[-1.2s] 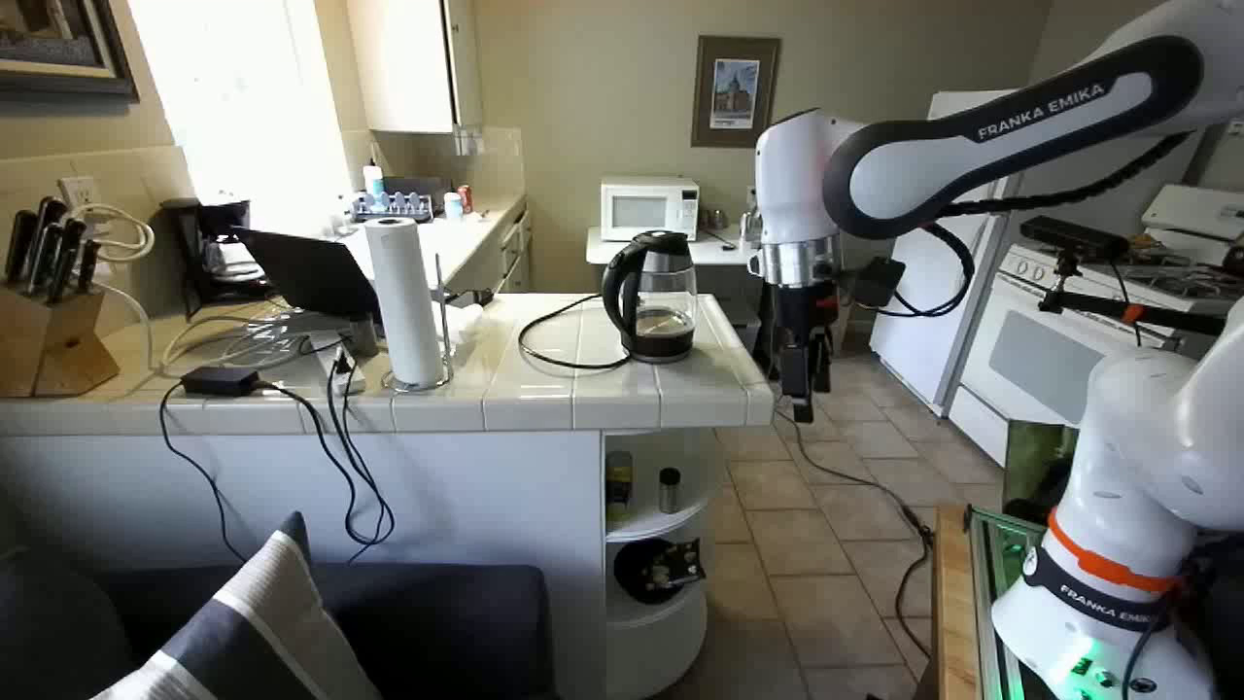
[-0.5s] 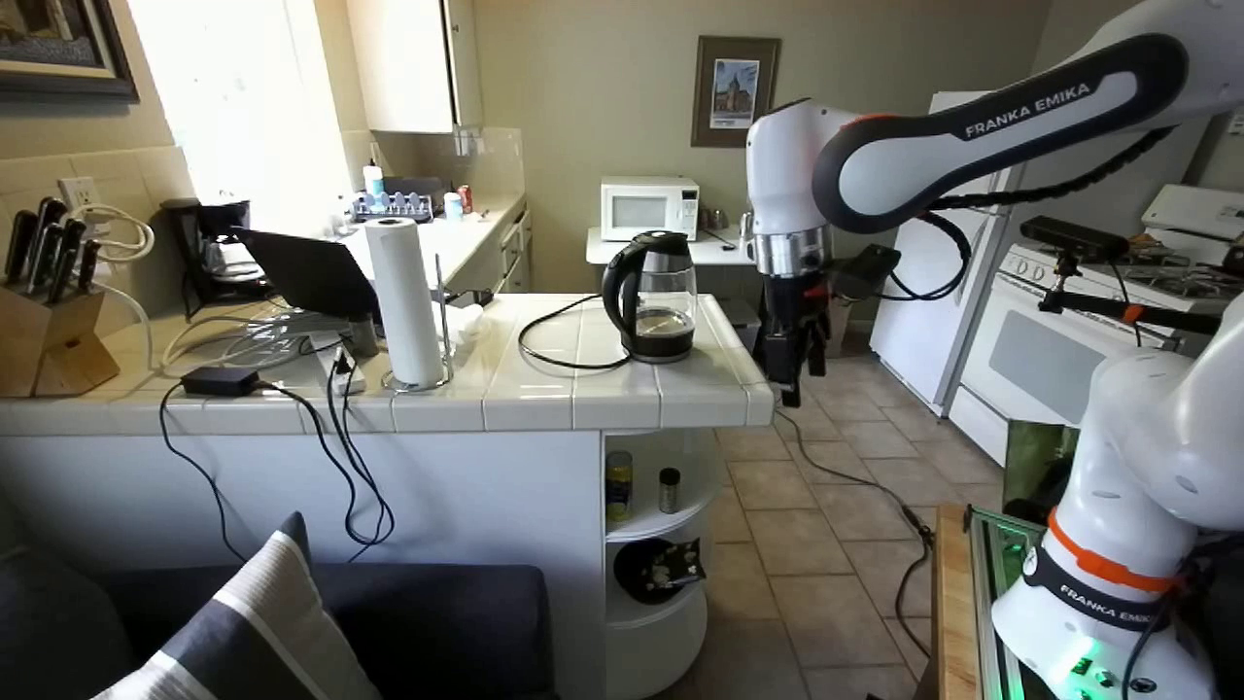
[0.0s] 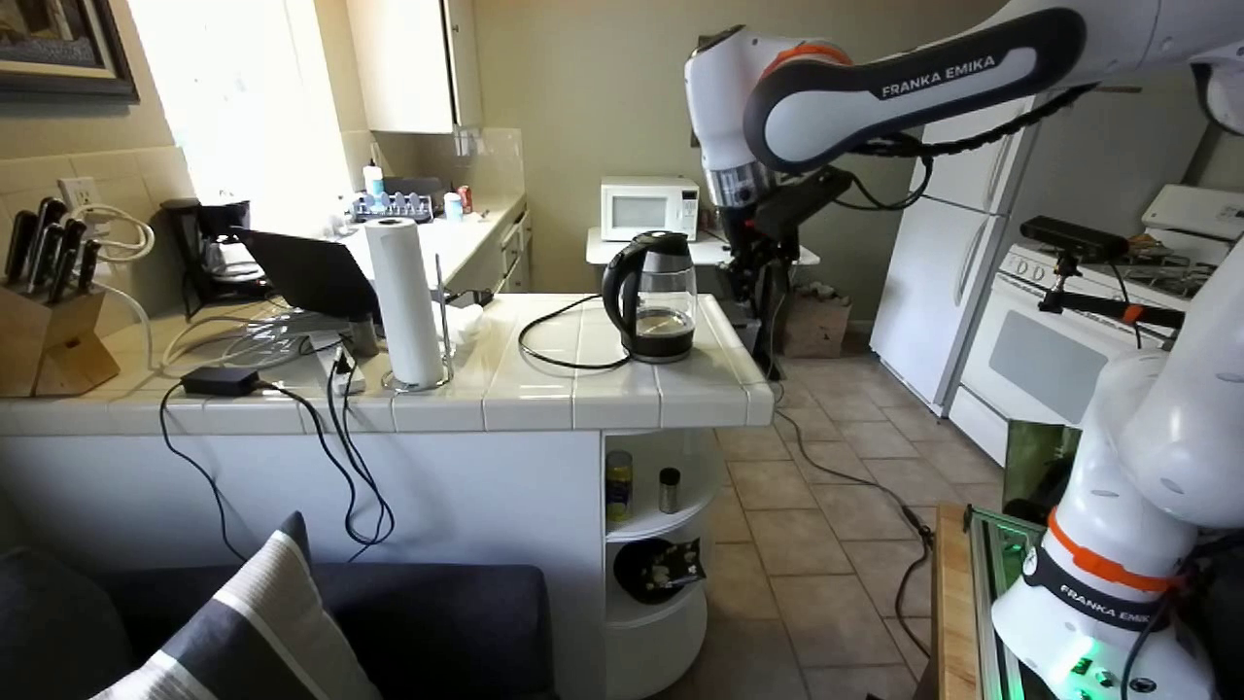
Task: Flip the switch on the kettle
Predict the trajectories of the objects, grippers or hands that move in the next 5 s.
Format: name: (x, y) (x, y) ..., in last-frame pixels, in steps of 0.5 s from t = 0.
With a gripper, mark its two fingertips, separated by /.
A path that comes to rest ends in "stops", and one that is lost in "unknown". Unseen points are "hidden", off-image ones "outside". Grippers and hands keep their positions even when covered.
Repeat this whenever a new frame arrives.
gripper: (784, 291)/(754, 316) (733, 251)/(723, 257) (672, 238)/(671, 239) (663, 237)/(663, 237) (659, 232)/(658, 233) (638, 243)/(638, 243) (622, 245)/(622, 245) stops

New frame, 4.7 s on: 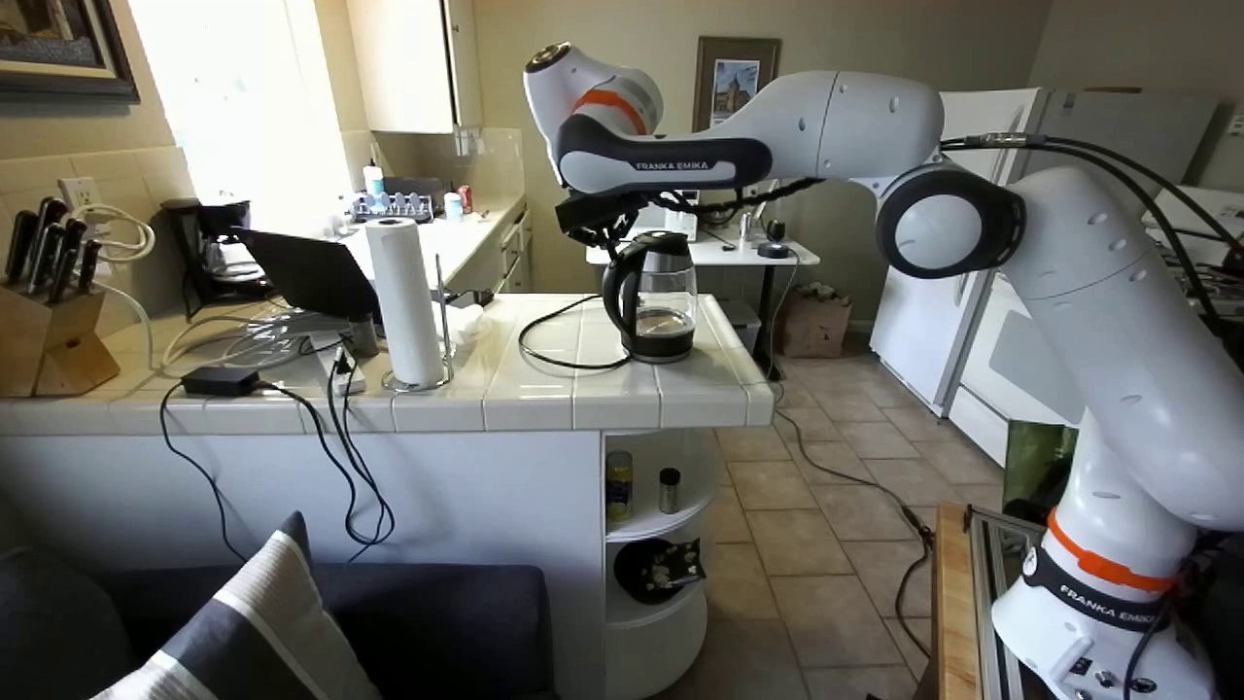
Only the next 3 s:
gripper: (616, 253)/(616, 253) (618, 253)/(617, 253) (619, 252)/(619, 252) (633, 246)/(632, 246) (627, 234)/(615, 238) (622, 210)/(578, 216) (631, 196)/(580, 200)

